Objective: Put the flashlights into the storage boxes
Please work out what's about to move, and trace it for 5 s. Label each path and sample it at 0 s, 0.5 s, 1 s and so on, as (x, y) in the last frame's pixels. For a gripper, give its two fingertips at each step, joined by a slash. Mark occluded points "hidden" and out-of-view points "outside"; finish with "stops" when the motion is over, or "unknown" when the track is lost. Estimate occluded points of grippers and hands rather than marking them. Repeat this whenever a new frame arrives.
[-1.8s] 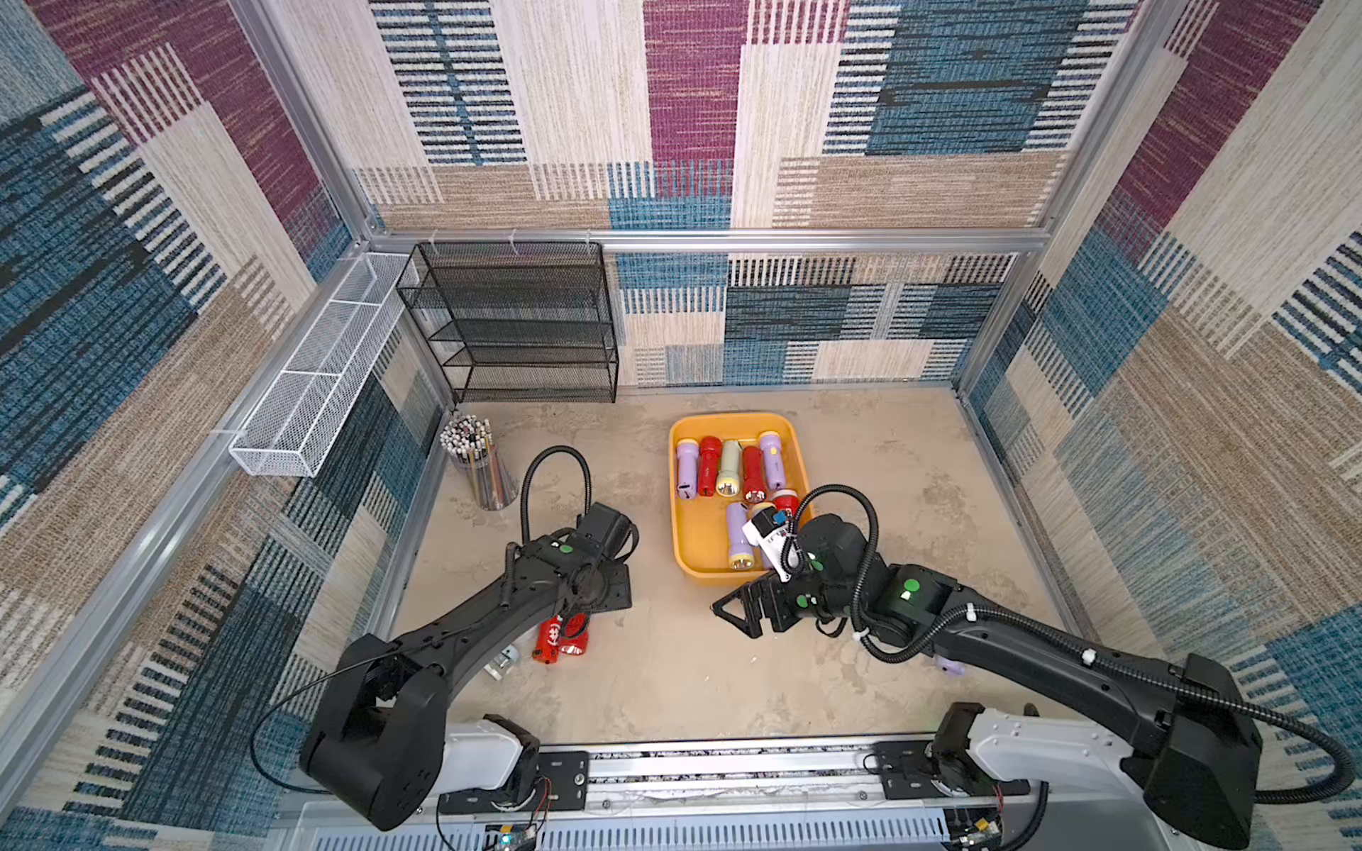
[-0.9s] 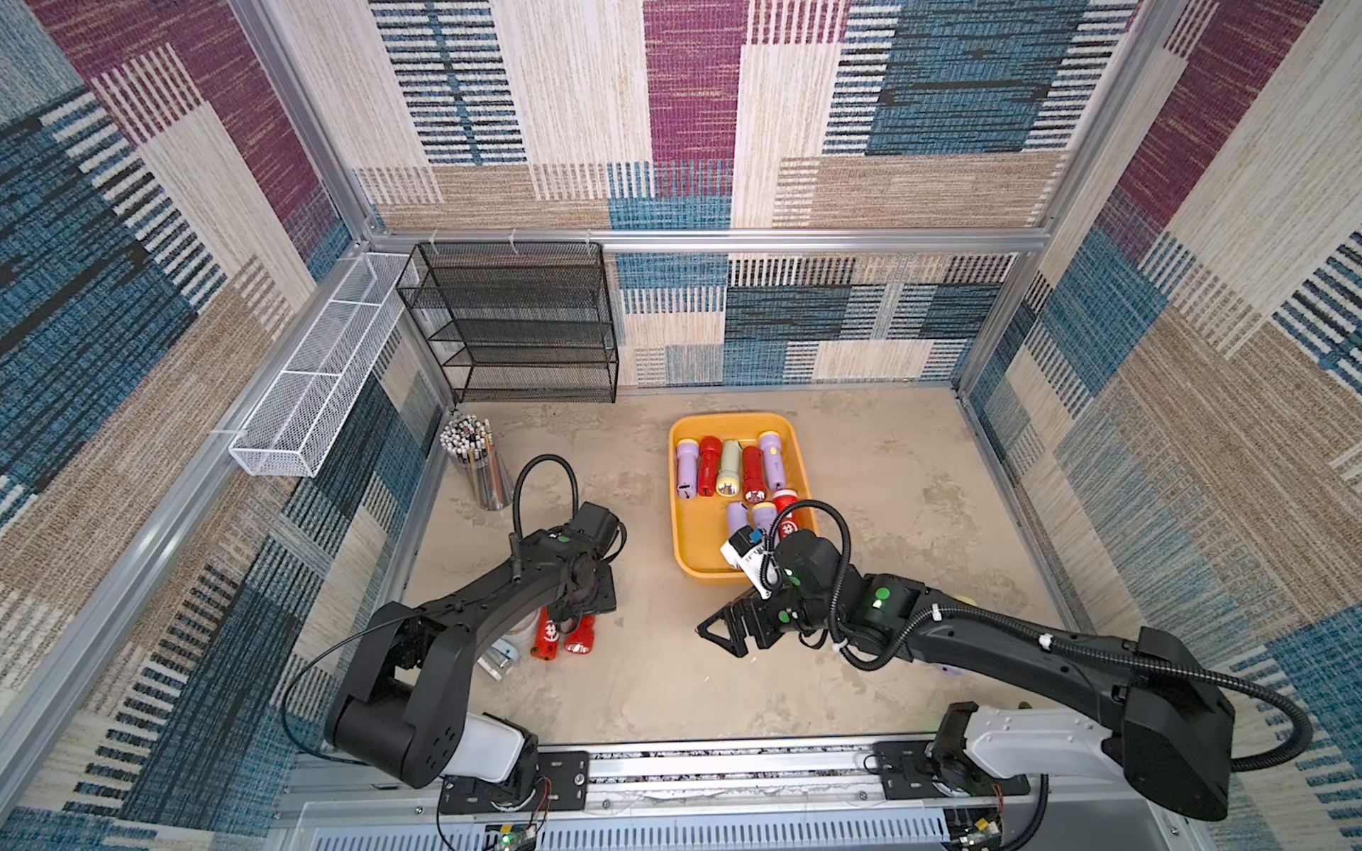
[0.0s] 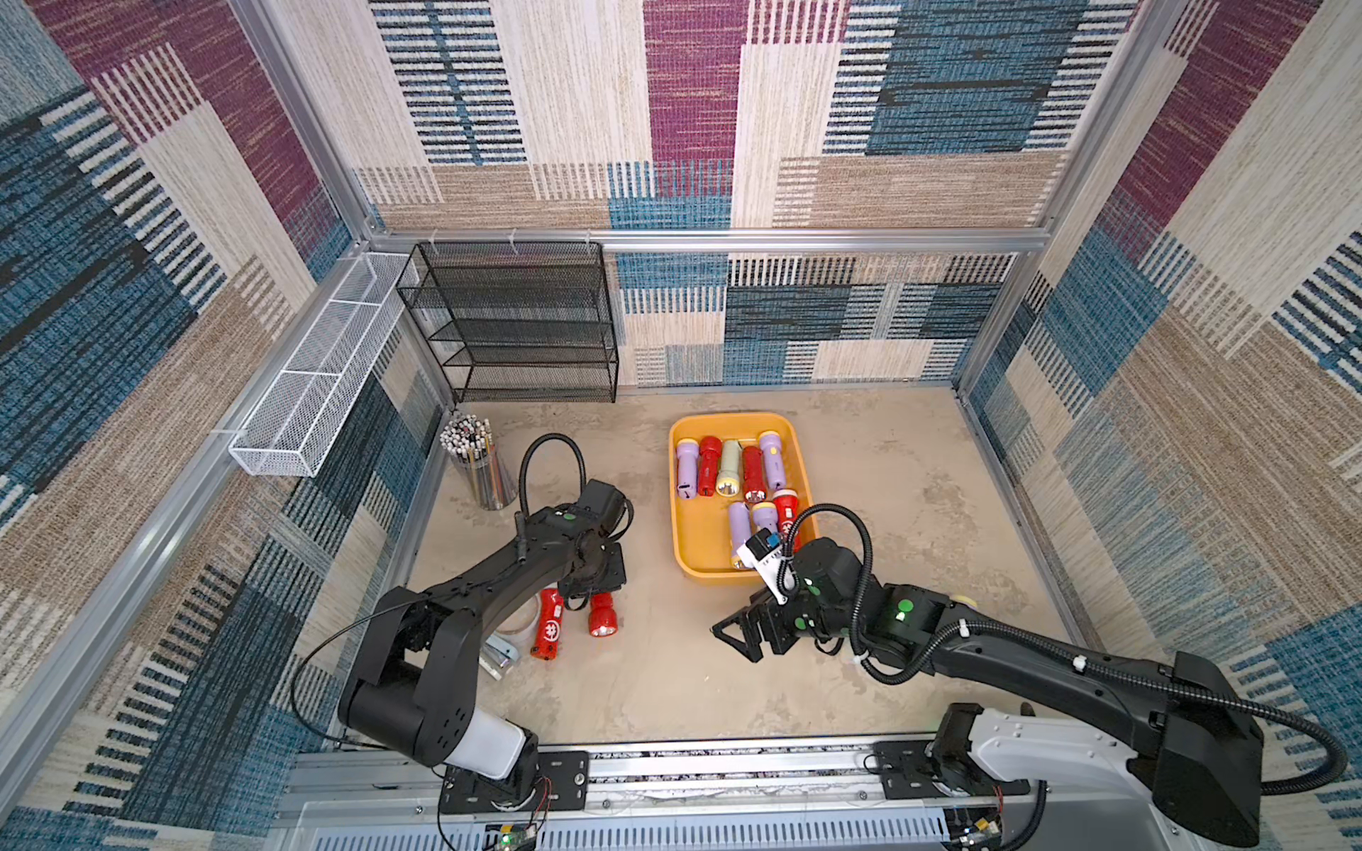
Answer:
plain red flashlight: (602, 606) (645, 549) (700, 533) (715, 536) stops
robot's left gripper: (592, 586)/(612, 582) (638, 528)/(658, 524) (702, 511)/(721, 510) (711, 524)/(730, 522) (712, 527)/(738, 525) (694, 526)/(727, 525) (605, 565)/(645, 564) (551, 594)/(592, 587) (536, 613)/(575, 603) (541, 612)/(574, 605) (541, 615)/(566, 610)
robot's right gripper: (715, 632)/(750, 603) (727, 622)/(764, 593) (745, 623)/(784, 595) (752, 626)/(791, 599) (753, 626)/(792, 600) (746, 619)/(787, 594) (718, 612)/(757, 587) (709, 611)/(746, 585) (717, 618)/(754, 591) stops

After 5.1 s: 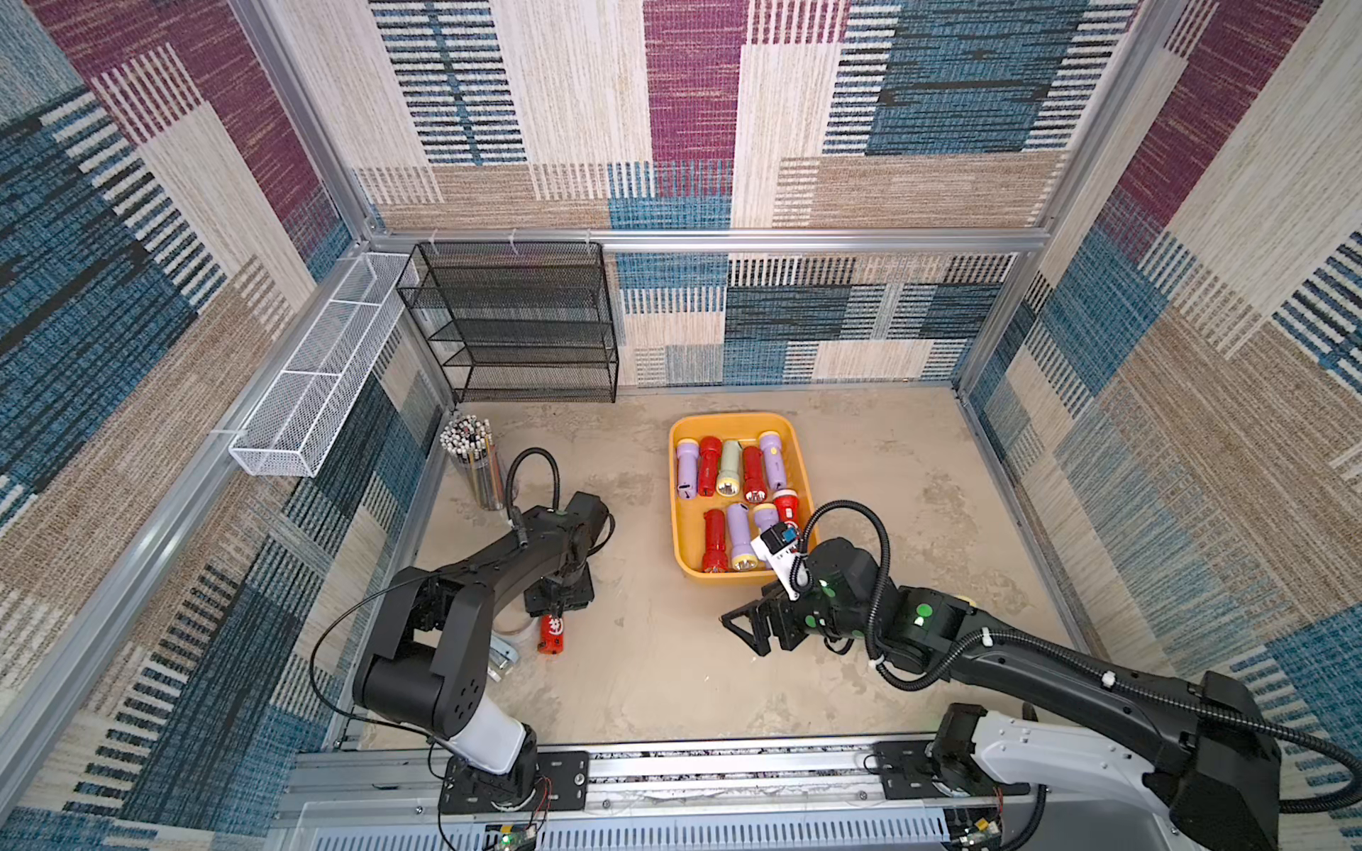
red flashlight with white logo: (553, 617) (576, 602) (602, 582) (644, 545) (682, 520) (694, 529) stops
robot's left gripper: (541, 615)/(566, 611) (555, 609)/(577, 604) (588, 579)/(609, 573) (638, 538)/(659, 534) (674, 514)/(694, 511) (687, 521)/(706, 519) (688, 527)/(718, 525) (650, 535)/(685, 533) (533, 584)/(578, 571) (522, 601)/(570, 584) (582, 549)/(627, 543)
robot's right gripper: (723, 622)/(761, 594) (723, 622)/(761, 595) (724, 619)/(763, 591) (730, 615)/(769, 588) (736, 615)/(776, 588) (739, 616)/(780, 590) (739, 615)/(781, 589) (735, 614)/(777, 588) (730, 614)/(770, 588) (734, 620)/(773, 591) (737, 602)/(782, 577)

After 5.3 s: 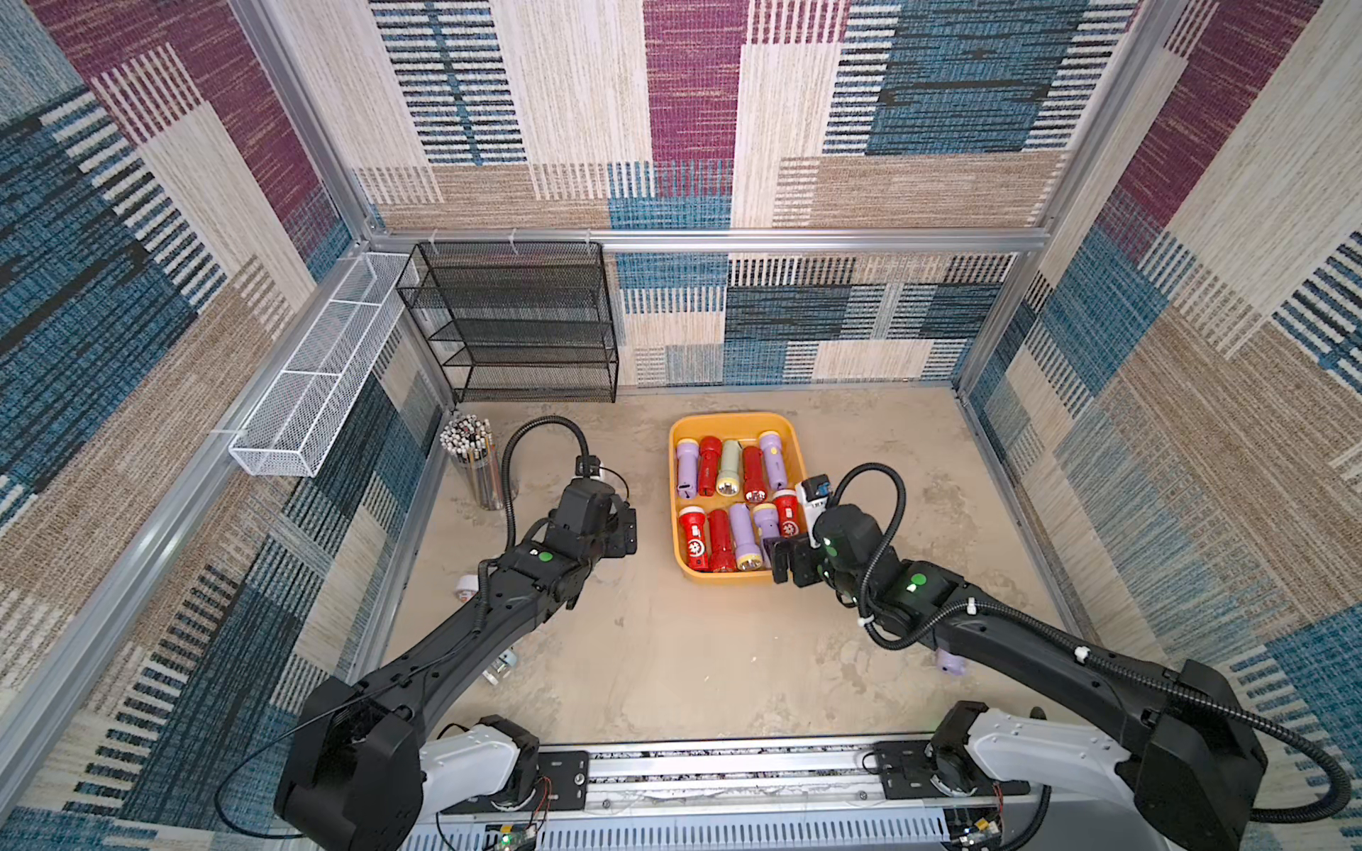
robot's left gripper: (580, 516)/(629, 517) (554, 475)/(608, 482) (516, 494)/(572, 494) (508, 515)/(564, 513) (497, 519)/(551, 511) (496, 519)/(550, 510) (501, 471)/(556, 464) (577, 443)/(629, 449) (600, 437)/(649, 444) (641, 415)/(690, 427) (671, 456)/(719, 470)
robot's right gripper: (766, 541)/(819, 527) (832, 467)/(888, 469) (859, 476)/(915, 477) (857, 484)/(911, 484) (870, 485)/(926, 487) (876, 482)/(932, 486) (870, 397)/(927, 401) (841, 432)/(891, 434) (889, 477)/(940, 508) (902, 561)/(949, 606) (921, 586)/(970, 634)

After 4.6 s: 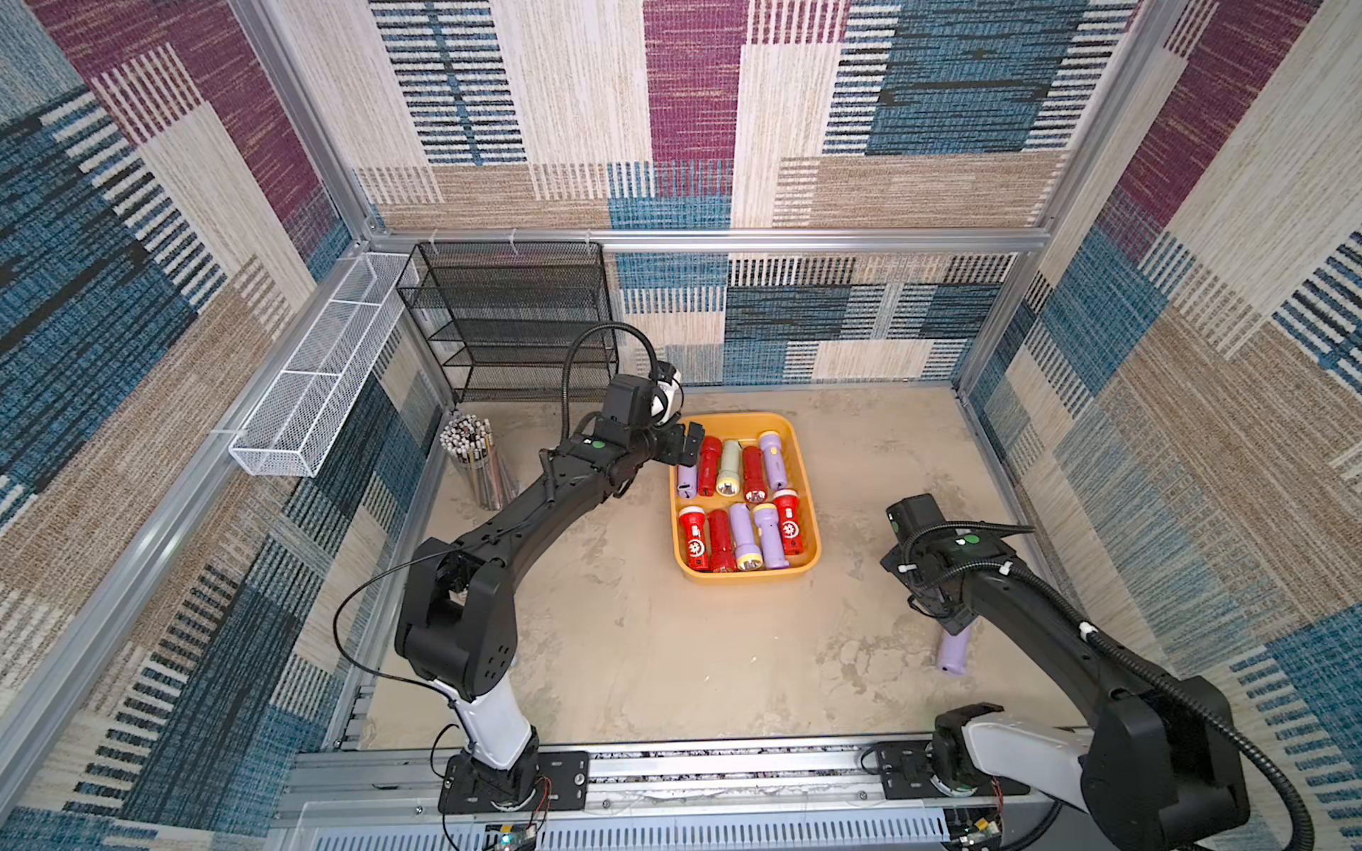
purple flashlight: (956, 634) (956, 634) (956, 634) hidden hidden hidden (913, 576) (897, 536) (822, 506) (779, 523) (762, 528)
robot's left gripper: (653, 420)/(702, 433) (673, 460)/(721, 473) (677, 460)/(725, 473) (675, 465)/(723, 478) (677, 458)/(725, 473) (676, 456)/(723, 473) (675, 452)/(722, 470) (666, 443)/(715, 463) (631, 453)/(682, 471) (583, 476)/(639, 486) (565, 491)/(623, 498)
robot's right gripper: (905, 566)/(952, 612) (922, 591)/(971, 640) (914, 605)/(960, 653) (898, 595)/(946, 636) (892, 597)/(920, 621) (896, 594)/(925, 617) (896, 586)/(915, 600) (883, 527)/(902, 539) (802, 475)/(822, 480) (763, 534)/(782, 534) (745, 542)/(767, 541)

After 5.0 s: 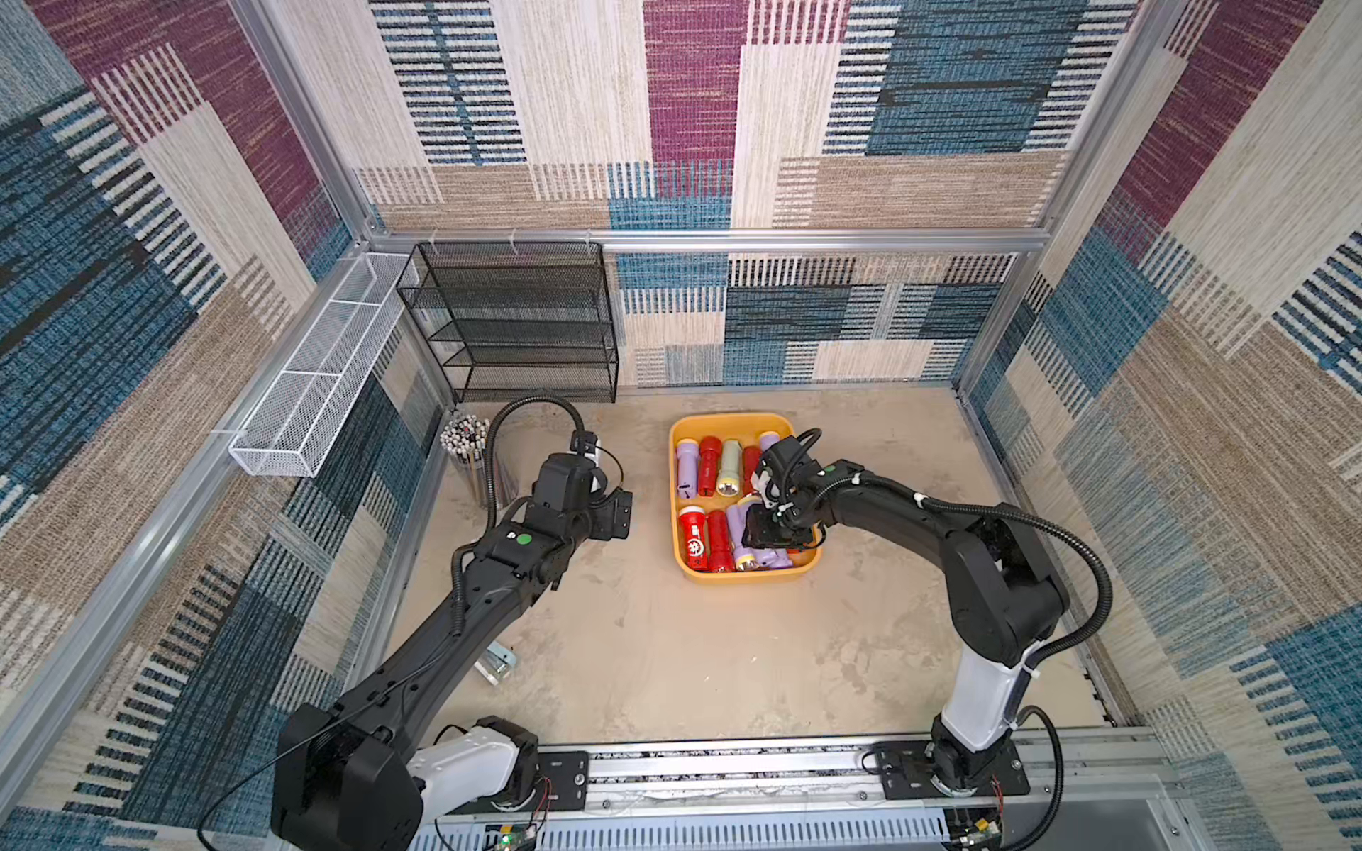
robot's left gripper: (565, 491)/(623, 498) (548, 501)/(609, 507) (518, 502)/(578, 499) (491, 510)/(547, 499) (488, 528)/(542, 515) (496, 521)/(548, 511) (505, 519)/(557, 512) stops
robot's right gripper: (745, 542)/(767, 541) (735, 511)/(785, 508) (779, 442)/(830, 441) (859, 459)/(915, 461) (879, 459)/(933, 463) (874, 481)/(929, 479) (873, 498)/(926, 497) stops

